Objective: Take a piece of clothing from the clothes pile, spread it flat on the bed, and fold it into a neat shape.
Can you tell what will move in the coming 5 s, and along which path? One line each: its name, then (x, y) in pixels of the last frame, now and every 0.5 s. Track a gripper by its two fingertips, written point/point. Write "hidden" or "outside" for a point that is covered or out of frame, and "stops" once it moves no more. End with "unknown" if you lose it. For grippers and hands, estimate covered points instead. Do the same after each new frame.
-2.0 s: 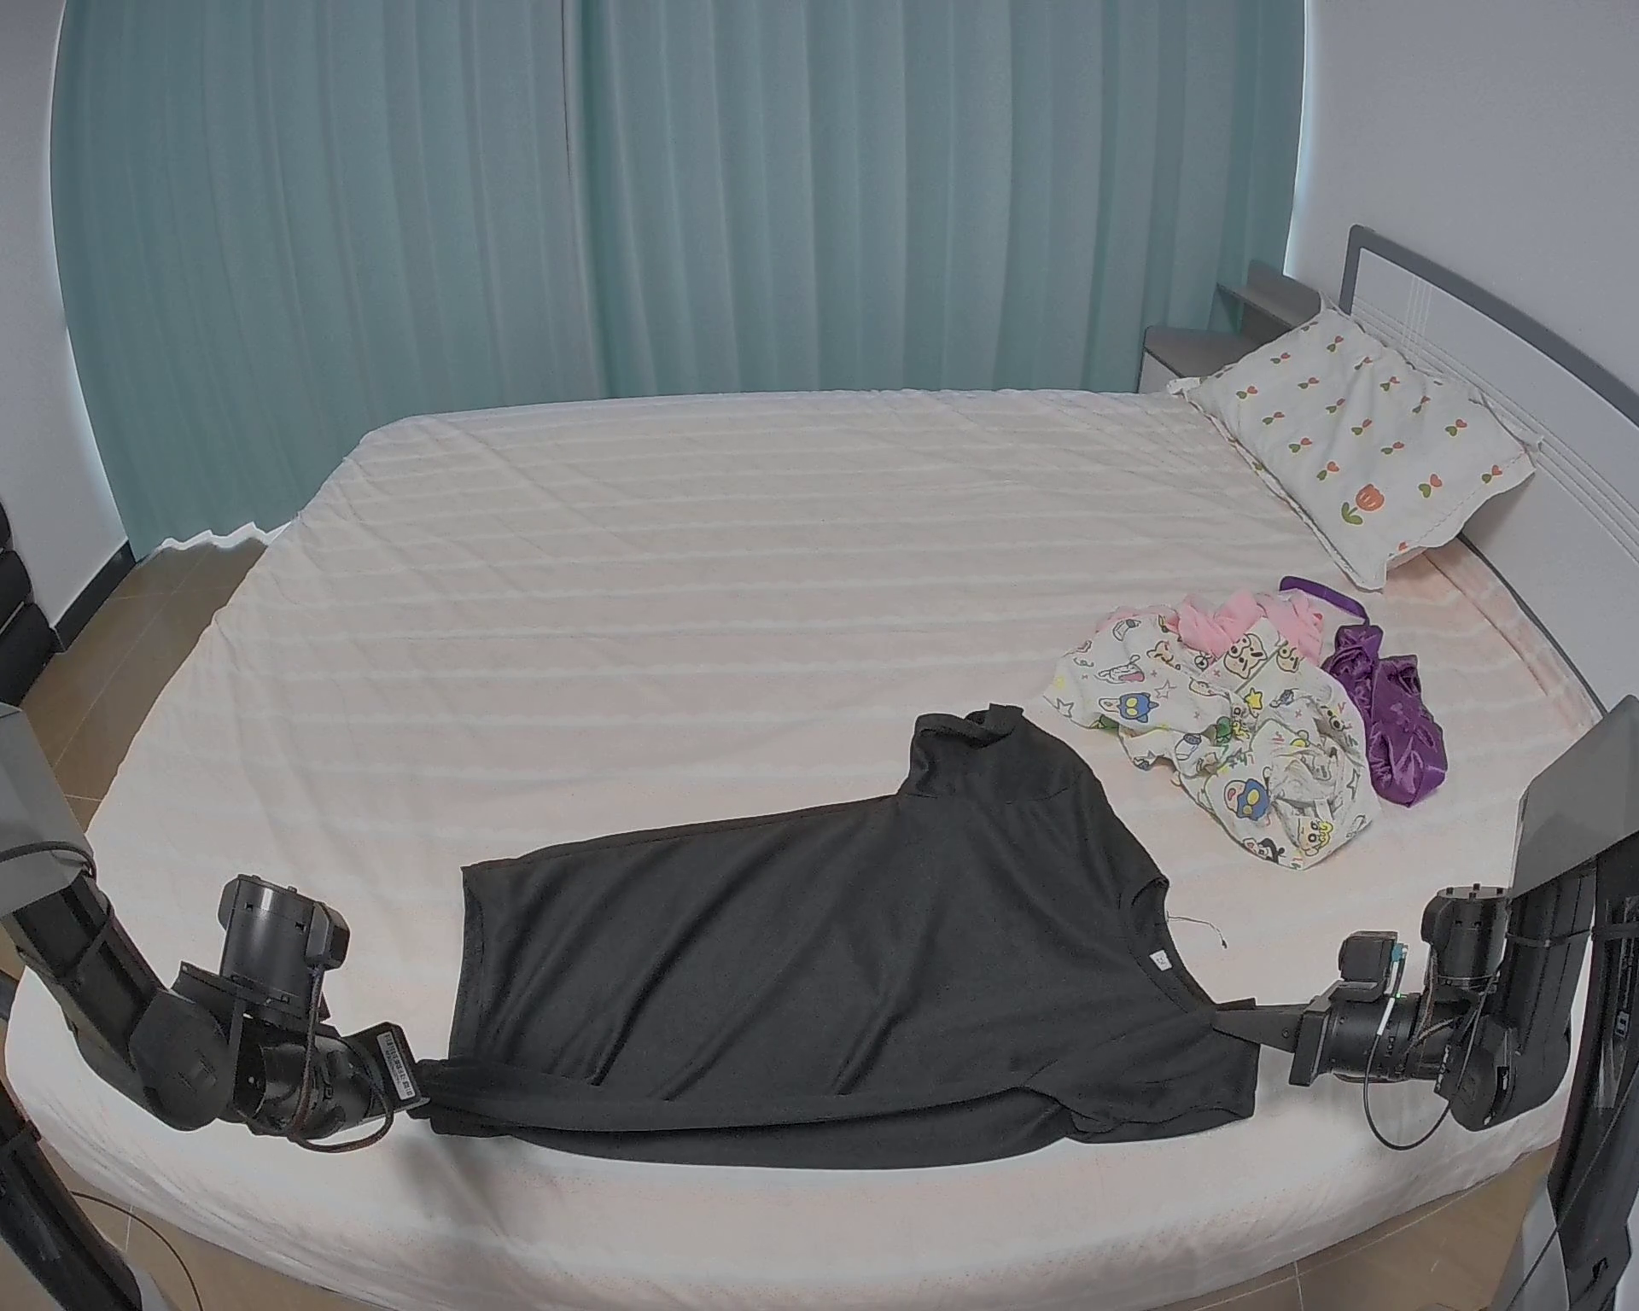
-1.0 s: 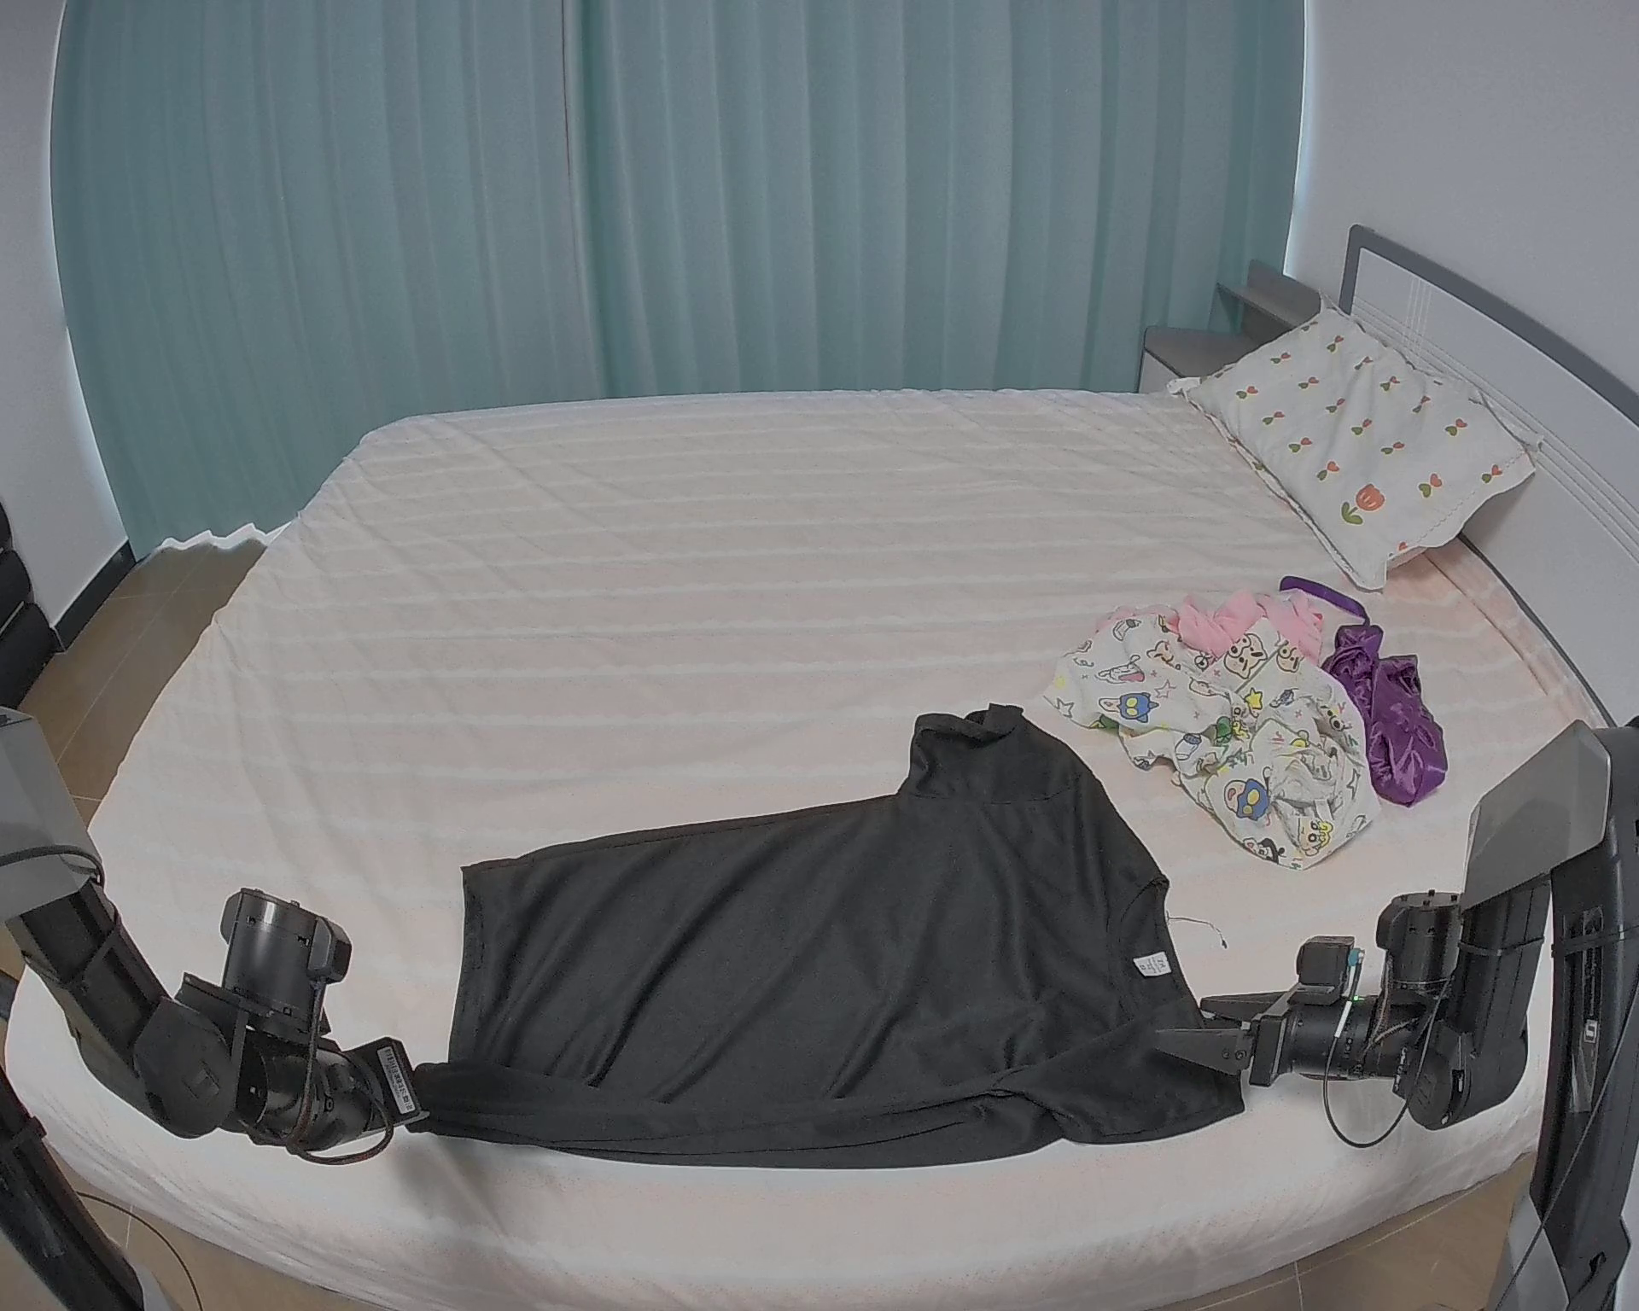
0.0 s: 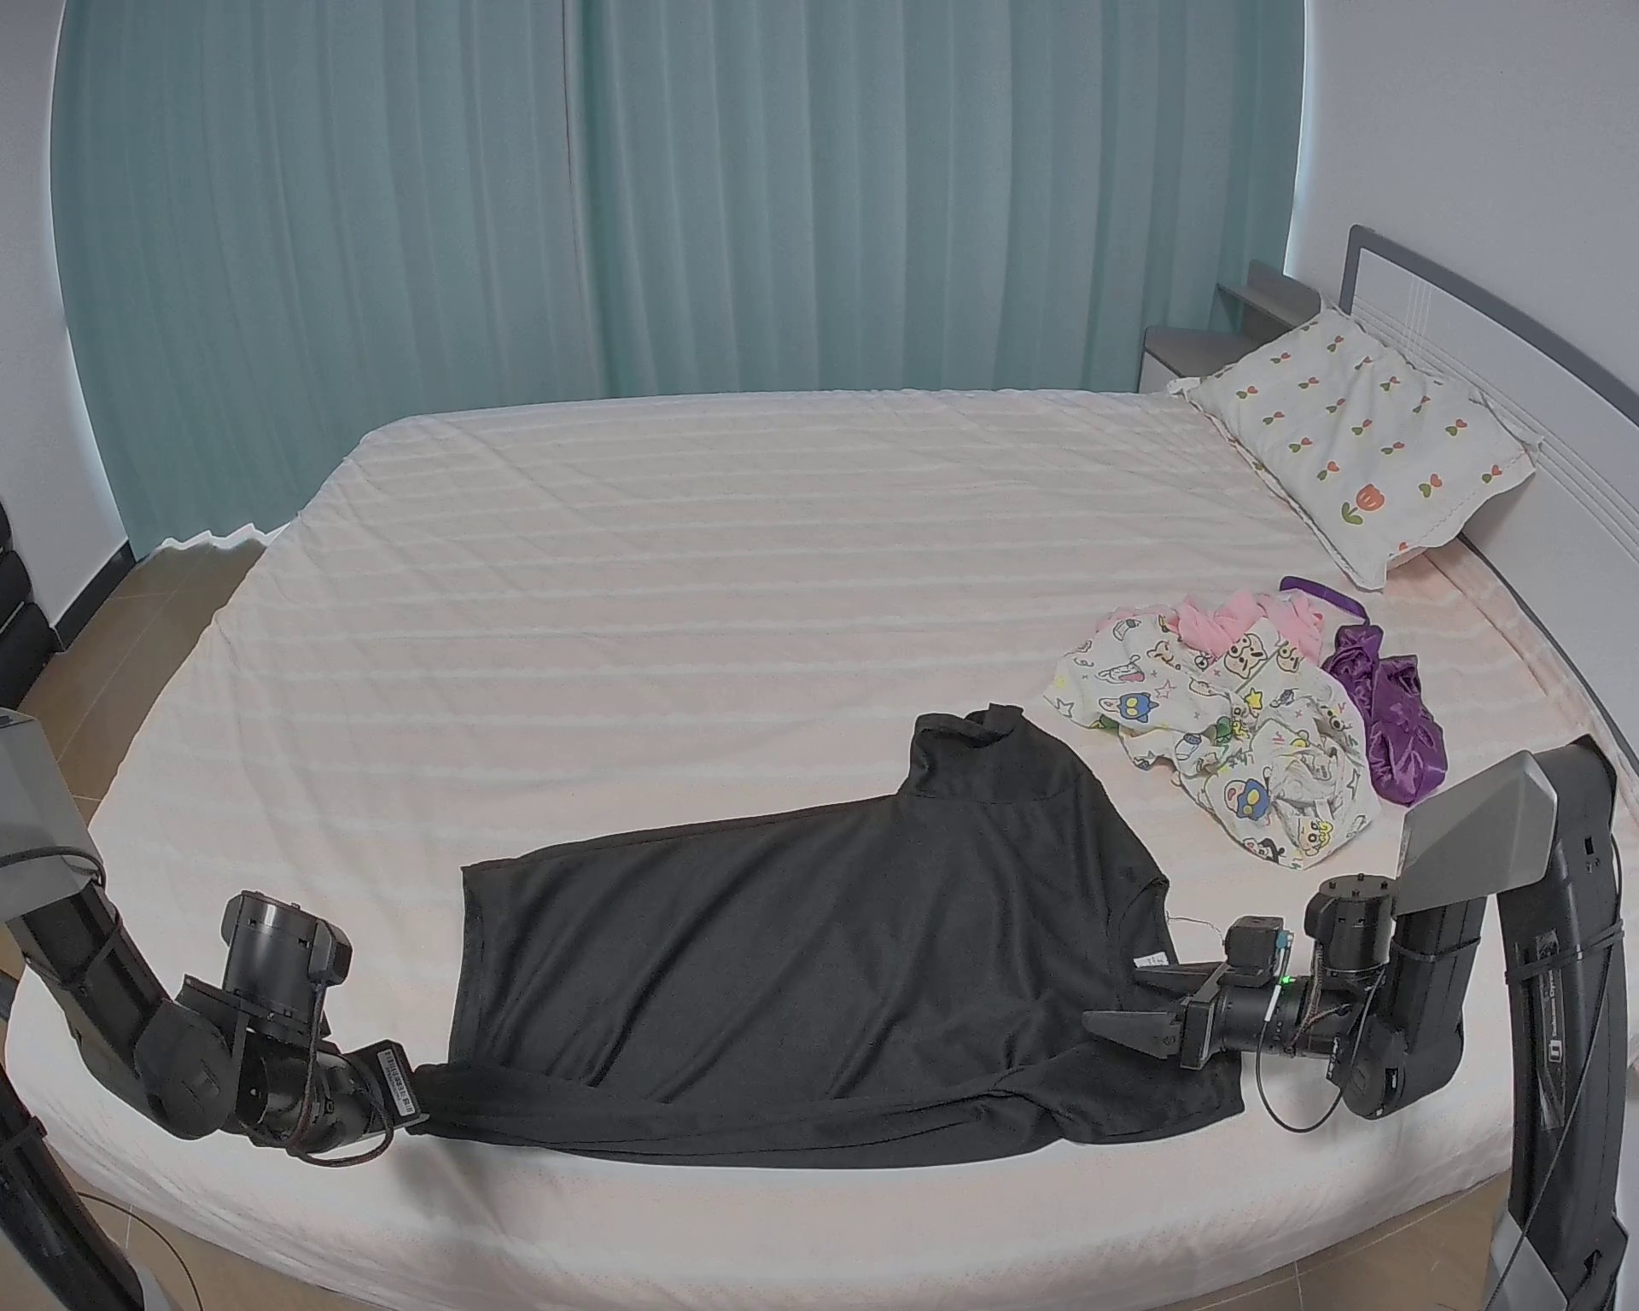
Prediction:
robot's left gripper: (396, 1109)/(402, 1107) (395, 1109)/(402, 1107) (394, 1108)/(400, 1106) (382, 1108)/(388, 1106) (352, 1139)/(358, 1138) (339, 1172)/(346, 1171) (348, 1144)/(354, 1143) (388, 1104)/(395, 1102) (402, 1057)/(407, 1055) (418, 1036)/(423, 1034) (421, 1029)/(437, 1021)
robot's right gripper: (1090, 1011)/(1141, 970) (1100, 1027)/(1151, 992) (1136, 1028)/(1140, 1026) (1165, 1028)/(1168, 1026) (1186, 1026)/(1189, 1024) (1207, 1042)/(1210, 1040) (1218, 1032)/(1220, 1029) (1205, 989)/(1207, 987) (1179, 973)/(1181, 971) (1159, 965)/(1162, 964) (1156, 966)/(1160, 964)

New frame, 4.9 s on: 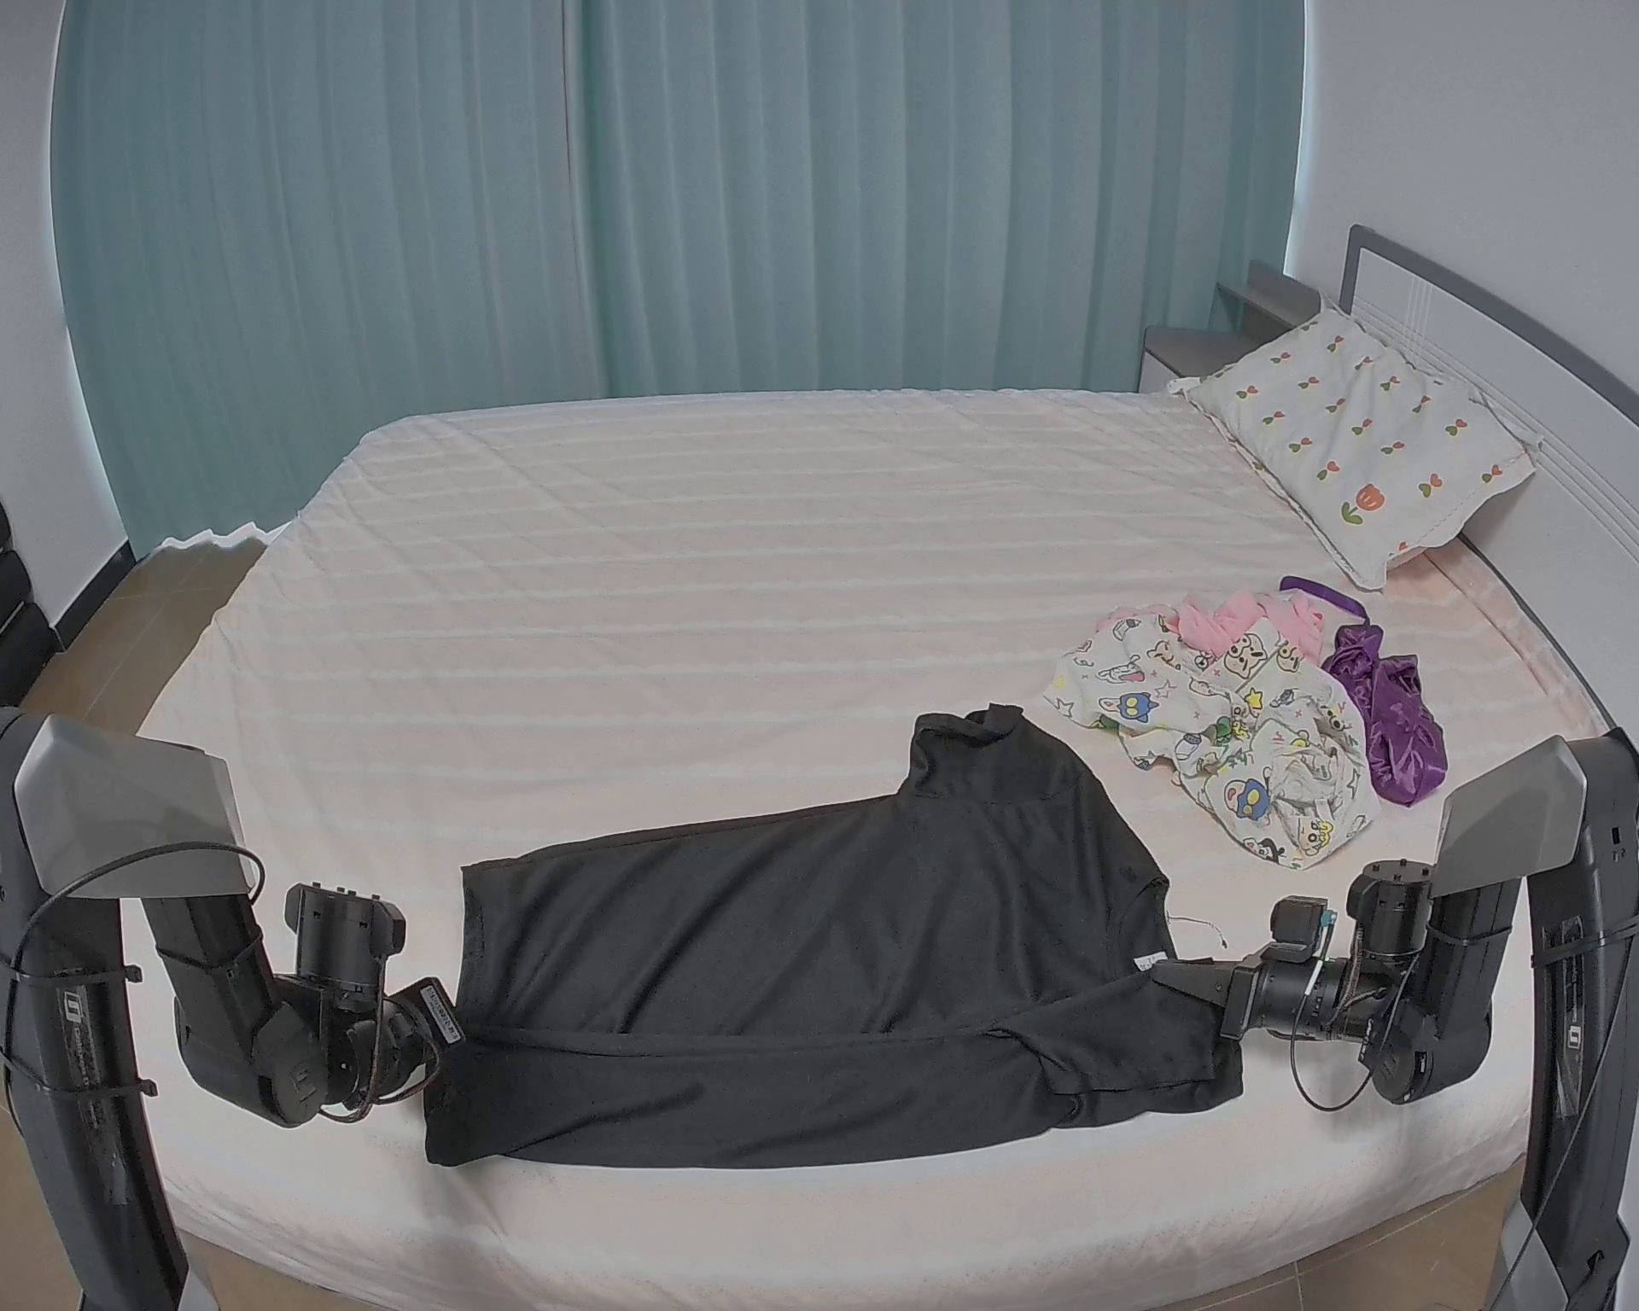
black T-shirt: (837, 970) (837, 975) (837, 992) (825, 1011) (812, 1027) (804, 1037) stops
robot's left gripper: (425, 1027)/(430, 1024) (388, 1040)/(474, 987) (379, 1007)/(452, 938) (379, 1013)/(450, 940) (383, 968)/(453, 894) (397, 935)/(473, 878) (413, 934)/(486, 880) (439, 905)/(444, 901) (424, 868)/(428, 863) (425, 874)/(429, 868) (425, 882)/(429, 877)
robot's right gripper: (1158, 965)/(1161, 964) (1151, 948)/(1193, 943) (1179, 905)/(1220, 919) (1169, 911)/(1210, 924) (1167, 913)/(1209, 925) (1154, 918)/(1200, 931) (1142, 920)/(1189, 932) (1127, 886)/(1177, 897) (1078, 827)/(1138, 848) (1024, 766)/(1088, 791) (997, 776)/(1065, 797)

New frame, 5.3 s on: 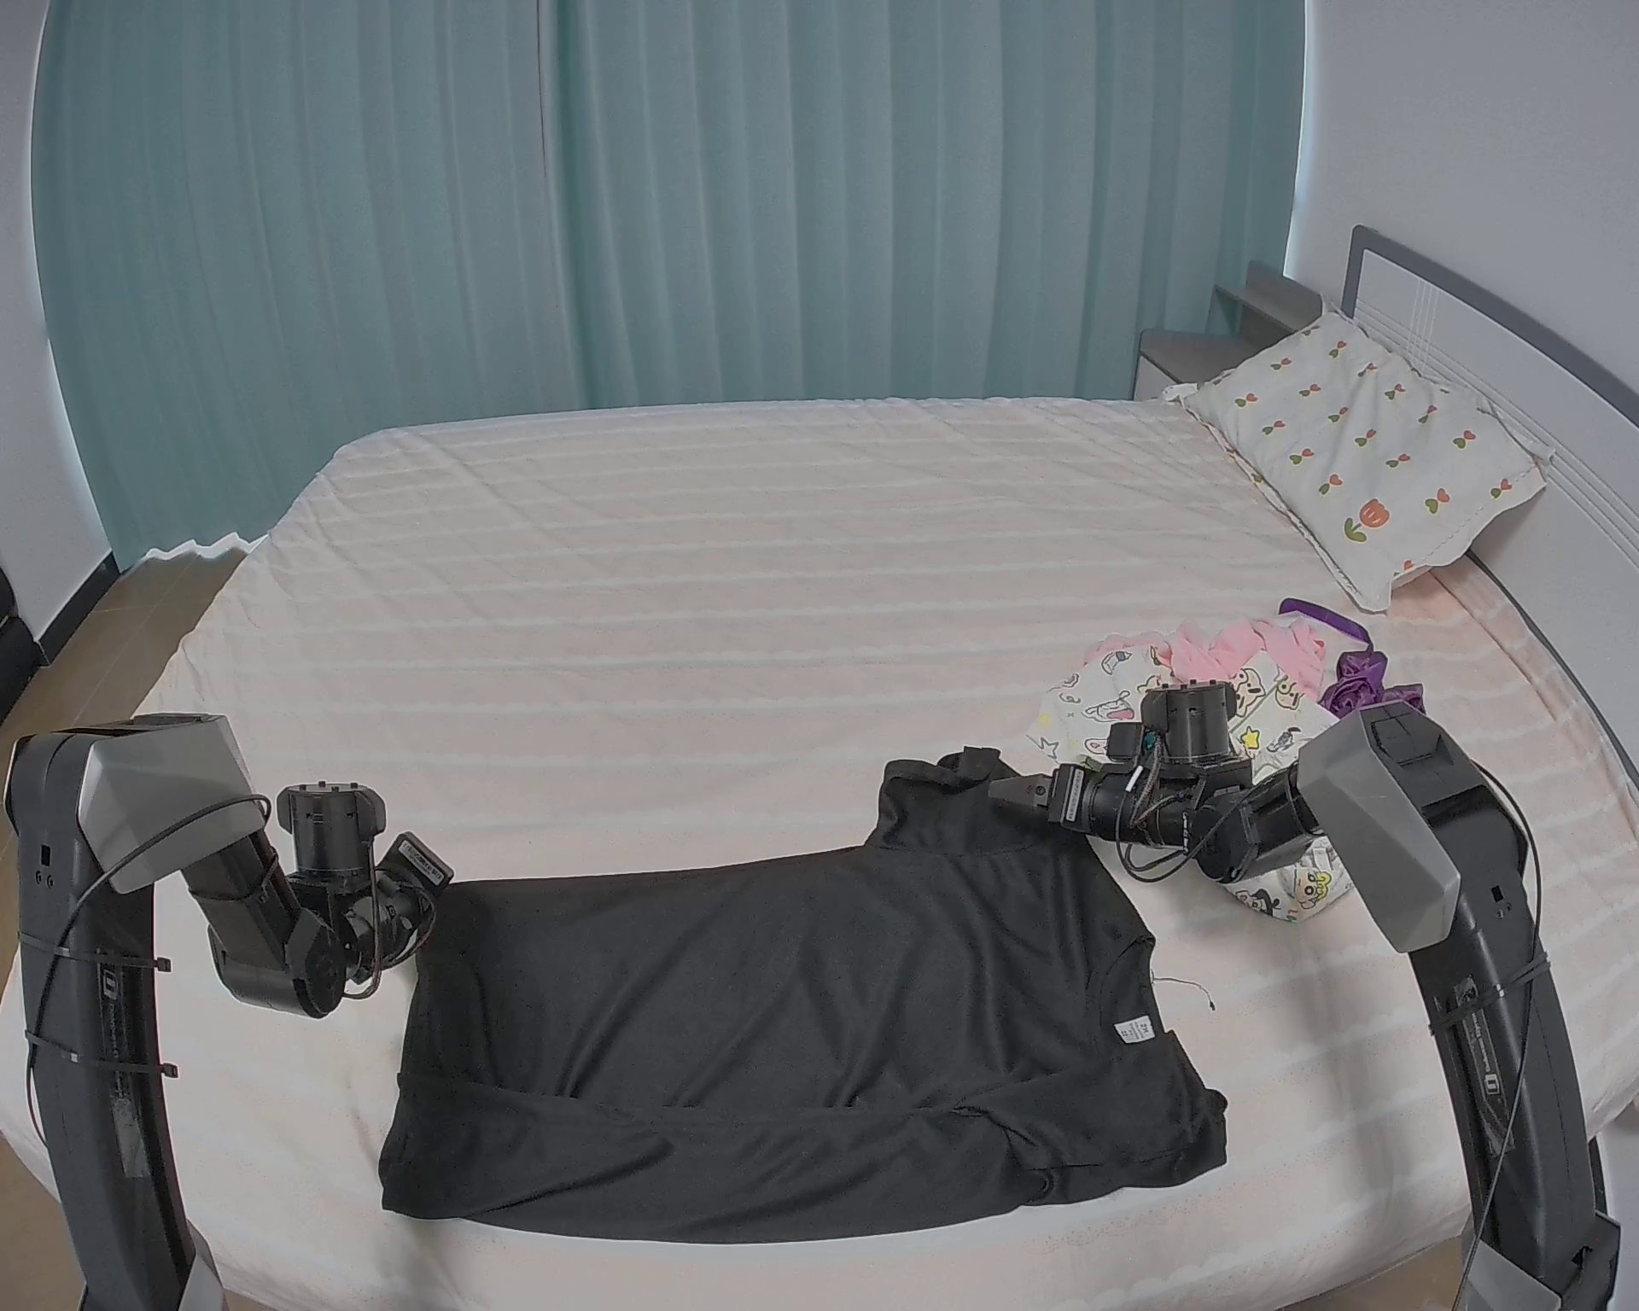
black T-shirt: (796, 1029) (796, 1026) (796, 1016) (794, 1001) (794, 997) (793, 1003) (791, 1019) (802, 1070) stops
robot's left gripper: (426, 883)/(430, 878) (420, 877)/(424, 871) (404, 838)/(407, 832) (386, 830)/(389, 824) (381, 828)/(385, 822) (377, 826)/(381, 820) (370, 854)/(374, 849) (389, 935)/(393, 930) (402, 1004)/(408, 1000) (364, 1040)/(438, 984) (355, 997)/(395, 902)
robot's right gripper: (996, 786)/(1061, 806) (1052, 796)/(1057, 797) (1070, 755)/(1074, 756) (1076, 735)/(1080, 736) (1079, 727)/(1083, 728) (1091, 744)/(1095, 745) (1115, 797)/(1118, 799) (1128, 904)/(1132, 905) (1132, 990)/(1141, 989) (1108, 978)/(1176, 980) (1061, 934)/(1128, 940)

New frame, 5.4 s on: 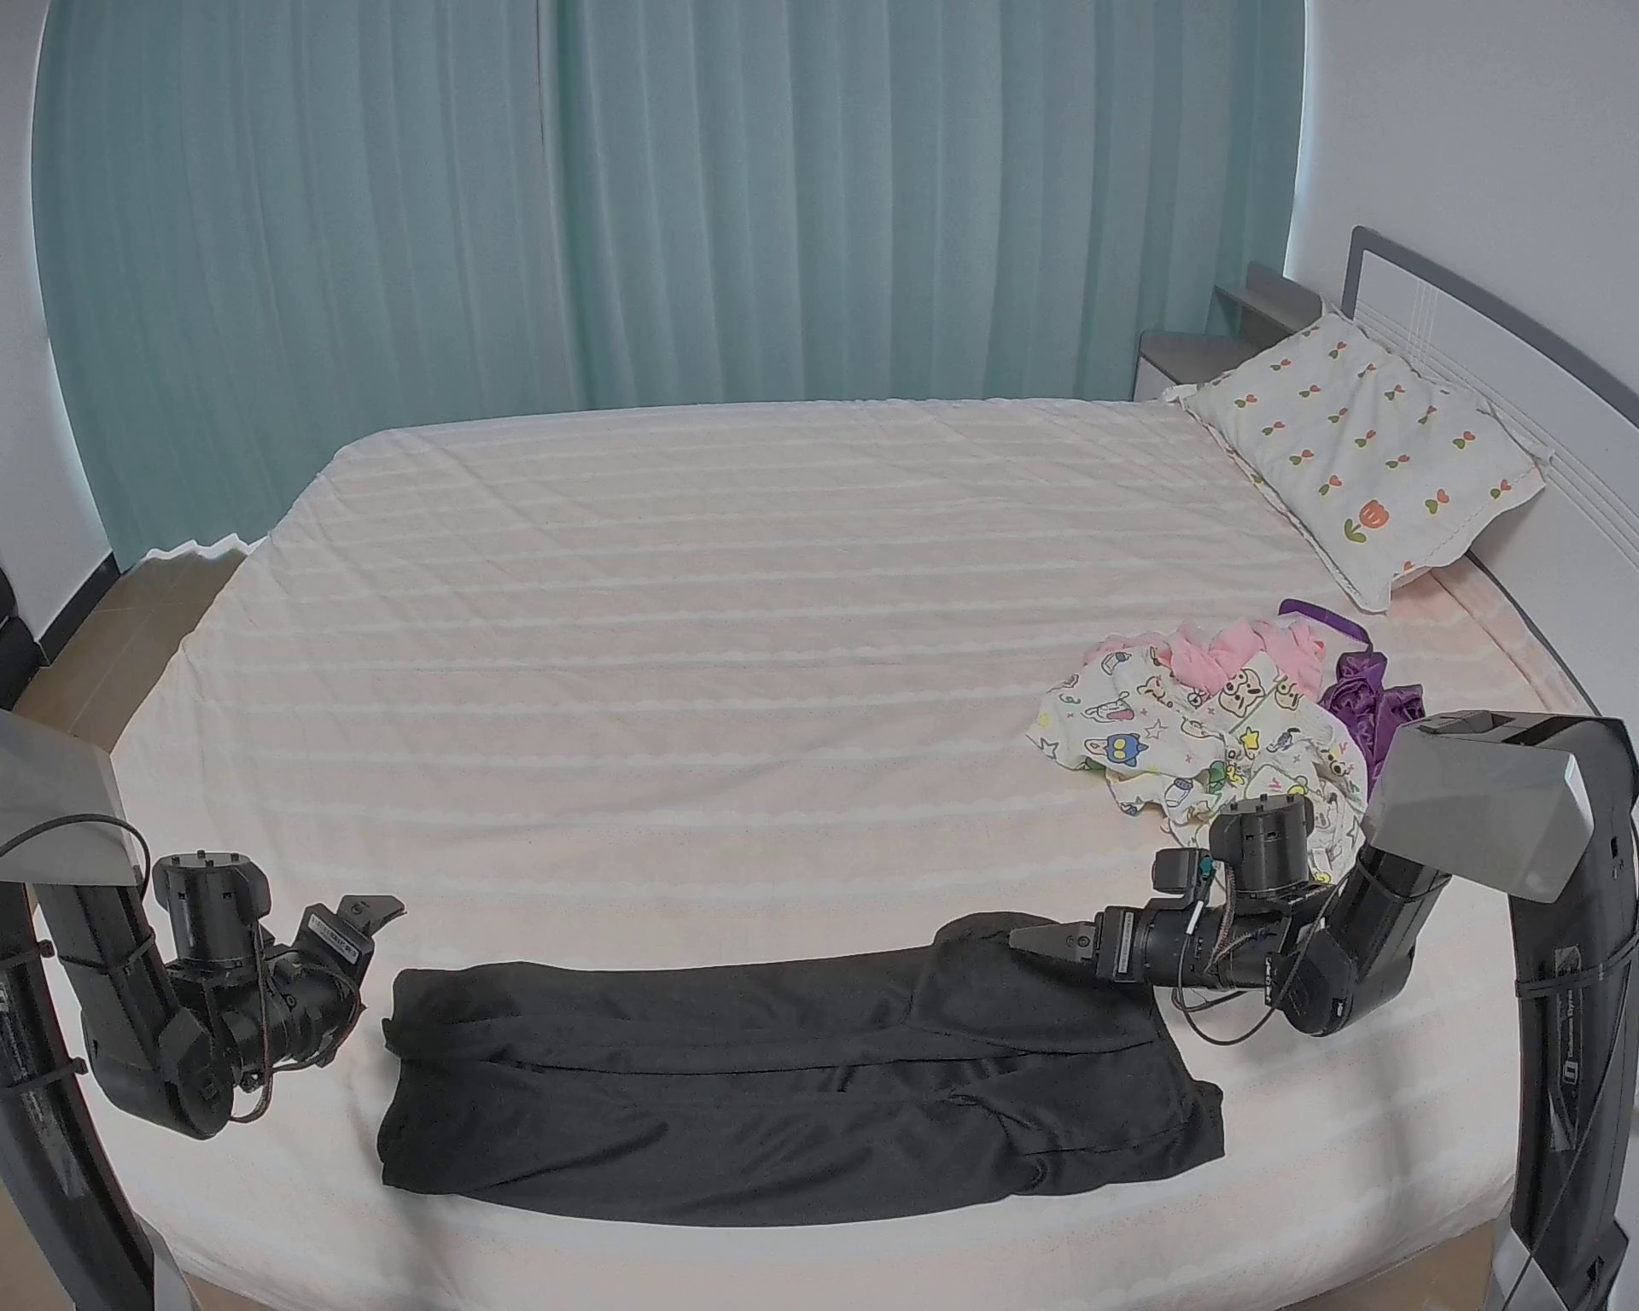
robot's left gripper: (358, 1002)/(397, 907) (360, 1013)/(400, 919) (360, 1017)/(400, 923) (361, 1020)/(401, 926) (363, 1024)/(403, 930) (365, 1028)/(405, 935) (366, 1031)/(407, 938) (367, 1033)/(408, 940) (368, 1035)/(409, 943) (373, 1047)/(419, 957) (373, 1056)/(423, 970)
robot's right gripper: (1016, 933)/(1085, 940) (1057, 924)/(1061, 924) (1080, 895)/(1084, 895) (1103, 912)/(1106, 912) (1099, 896)/(1106, 898) (1070, 917)/(1134, 926) (1069, 933)/(1131, 936) (1086, 969)/(1103, 969) (1124, 993)/(1127, 993) (1139, 1002)/(1146, 1002) (1139, 977)/(1200, 1001)

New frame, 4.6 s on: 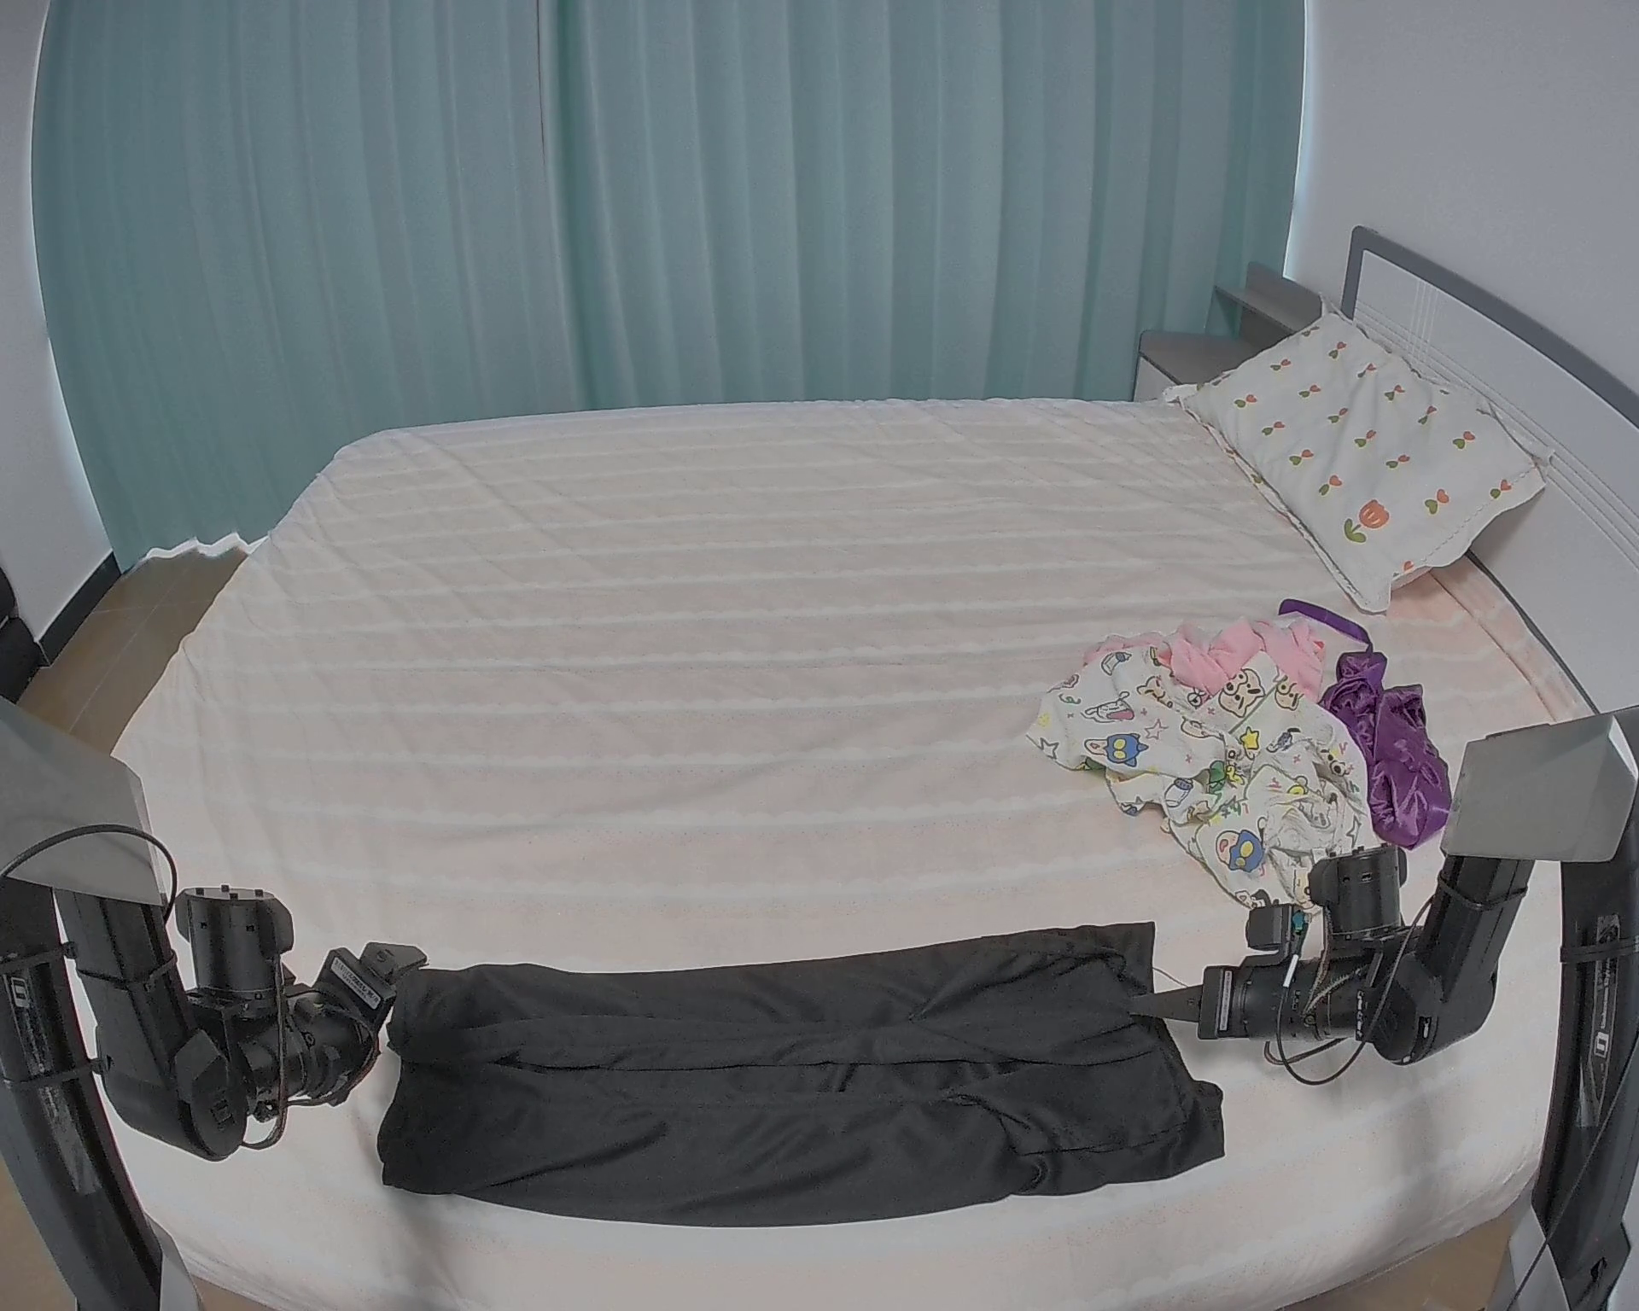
black T-shirt: (807, 1081) (807, 1081) (807, 1045) stops
robot's left gripper: (373, 1047)/(419, 958) (375, 1058)/(426, 972) (380, 1074)/(434, 990) (375, 1123)/(452, 1064) (404, 1119)/(443, 1095) (401, 1132)/(406, 1129) (344, 1118)/(428, 1070) (341, 1001)/(412, 938) (396, 1001)/(462, 955) (401, 1009)/(405, 1006) (378, 1025)/(419, 996)
robot's right gripper: (1135, 1000)/(1158, 1001) (1146, 960)/(1205, 995) (1152, 934)/(1196, 994) (1151, 938)/(1193, 999) (1149, 947)/(1192, 1007) stops

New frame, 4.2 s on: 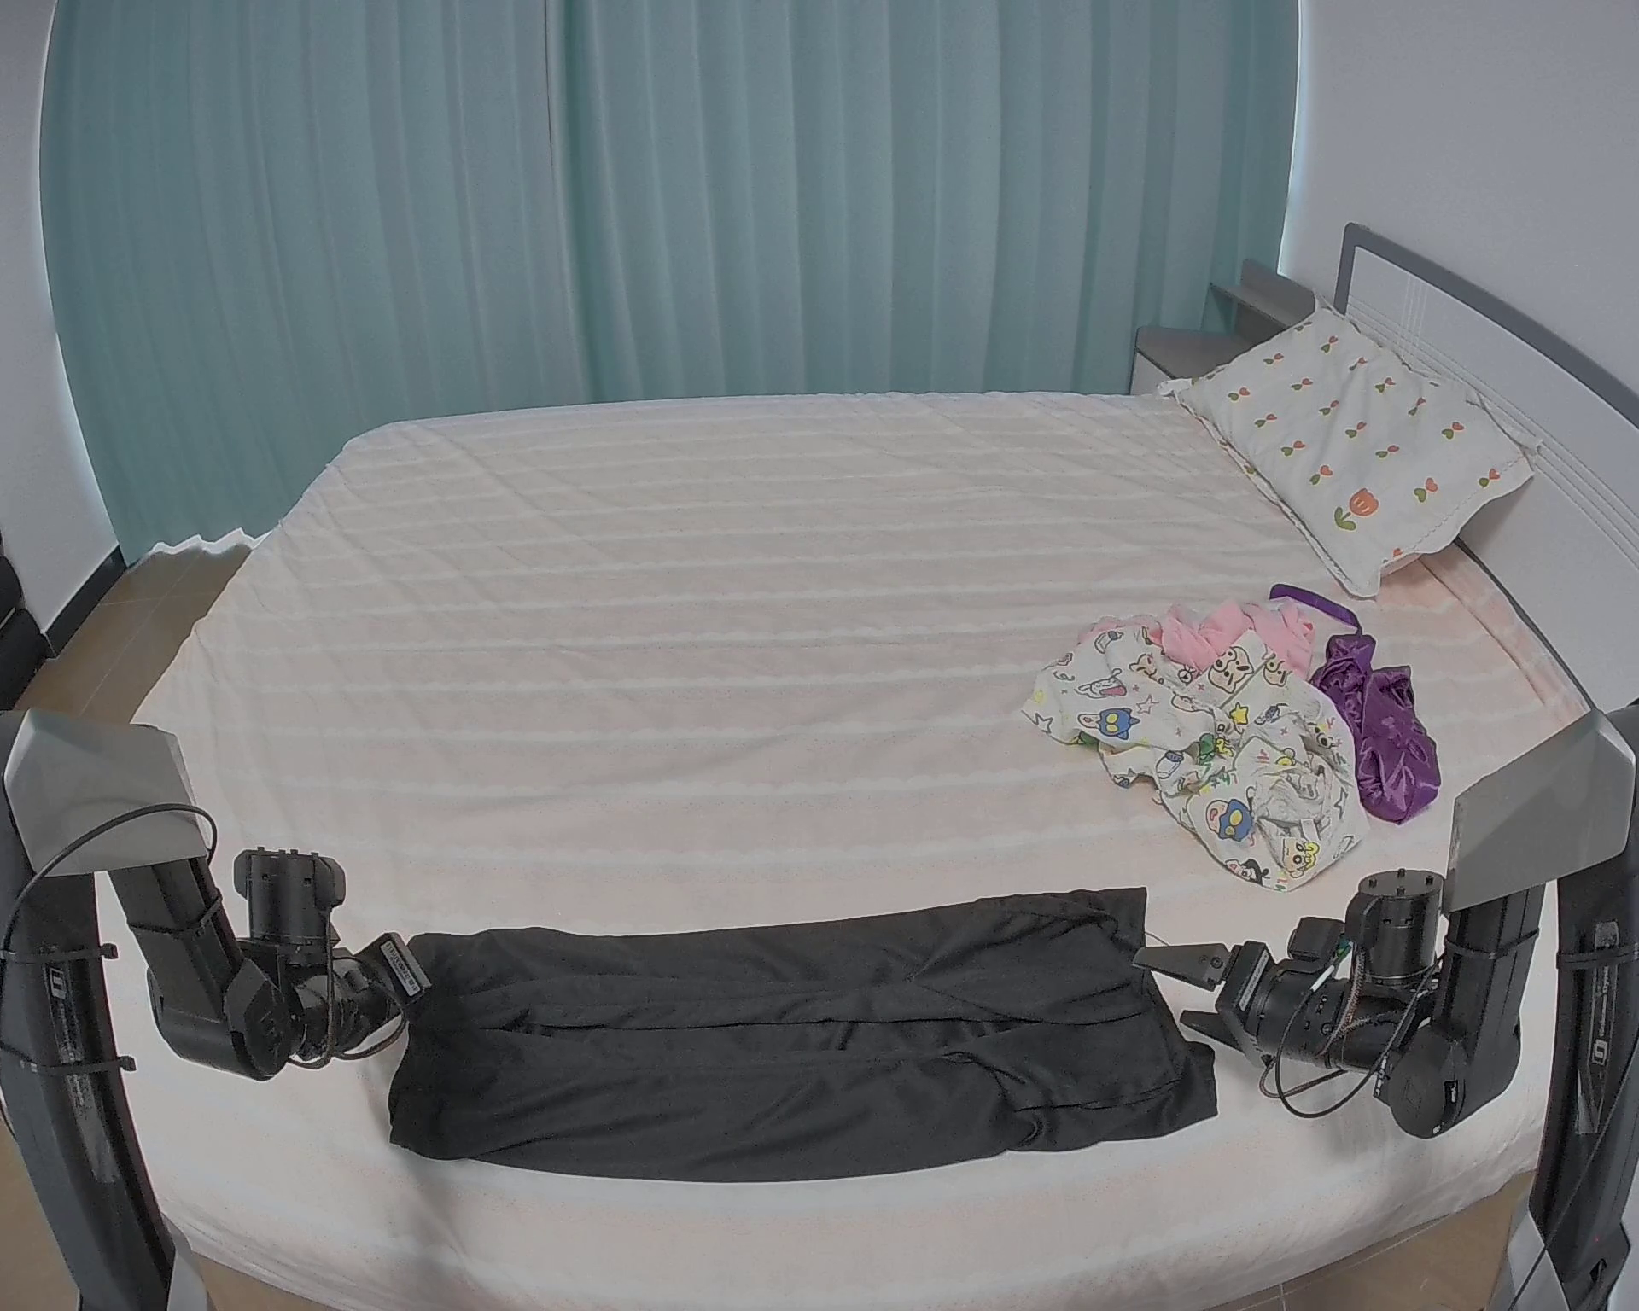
robot's left gripper: (406, 990)/(418, 982) (400, 1023)/(404, 1020) (352, 997)/(424, 931) (395, 951)/(465, 886) (423, 947)/(437, 937) (414, 920)/(418, 916) stops
robot's right gripper: (1142, 954)/(1185, 1012) (1142, 955)/(1185, 1013) (1141, 955)/(1185, 1013) (1140, 956)/(1184, 1014) (1140, 957)/(1184, 1014) (1119, 934)/(1170, 988) (1082, 902)/(1141, 952) (1060, 884)/(1125, 920) (1086, 895)/(1094, 899) (1084, 855)/(1088, 856) (1059, 836)/(1125, 864)

